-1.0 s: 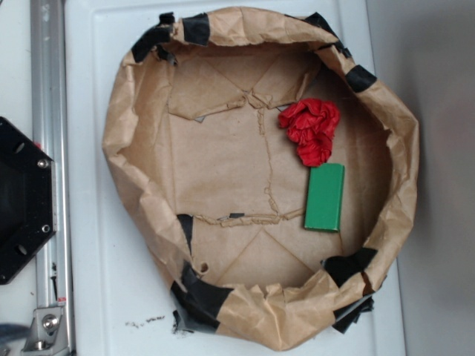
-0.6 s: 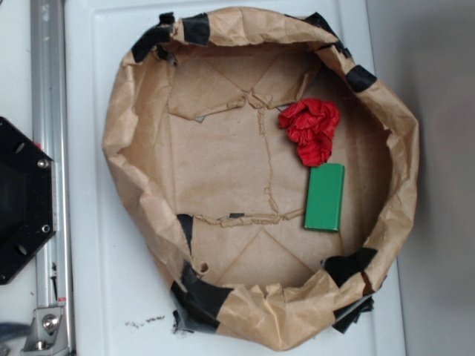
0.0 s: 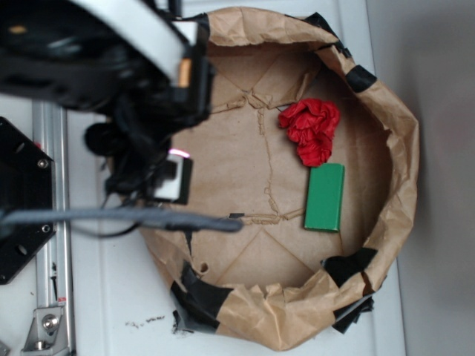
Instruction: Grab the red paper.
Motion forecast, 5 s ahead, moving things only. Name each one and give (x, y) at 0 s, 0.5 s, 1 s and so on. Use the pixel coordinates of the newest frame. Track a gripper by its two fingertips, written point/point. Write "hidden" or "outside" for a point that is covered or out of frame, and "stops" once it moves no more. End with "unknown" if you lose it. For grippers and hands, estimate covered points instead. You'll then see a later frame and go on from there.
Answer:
crumpled red paper: (310, 130) (313, 130) (328, 133) hidden (333, 142) (328, 143) (327, 143) (330, 148) (332, 152) stops
green rectangular block: (324, 197) (324, 197) (324, 197) (329, 202) (330, 203) (330, 203) (330, 203) (330, 203) (332, 201) stops
robot's right gripper: (189, 76)/(178, 170) (260, 96)/(242, 165) (337, 97)/(319, 163) (346, 110)/(325, 170) (305, 124)/(293, 161) (273, 105)/(268, 132) (308, 104)/(291, 165) (324, 130)/(300, 191) (320, 147)/(297, 198) (311, 156)/(300, 185) (302, 190)/(293, 210)

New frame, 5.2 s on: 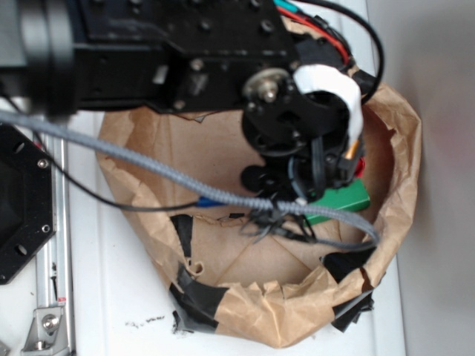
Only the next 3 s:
crumpled red paper: (336, 151) (335, 150) (334, 148) (332, 147) (314, 144) (261, 138) (209, 140)
green rectangular block: (334, 201) (333, 201) (332, 200) (332, 200) (329, 197) (322, 190) (322, 190)
robot's right gripper: (312, 185)/(301, 210) (344, 149)/(318, 203) (358, 141)/(333, 199) (357, 143)/(341, 184) (345, 142)/(331, 182) (262, 139)/(255, 167) (194, 148)/(192, 173)

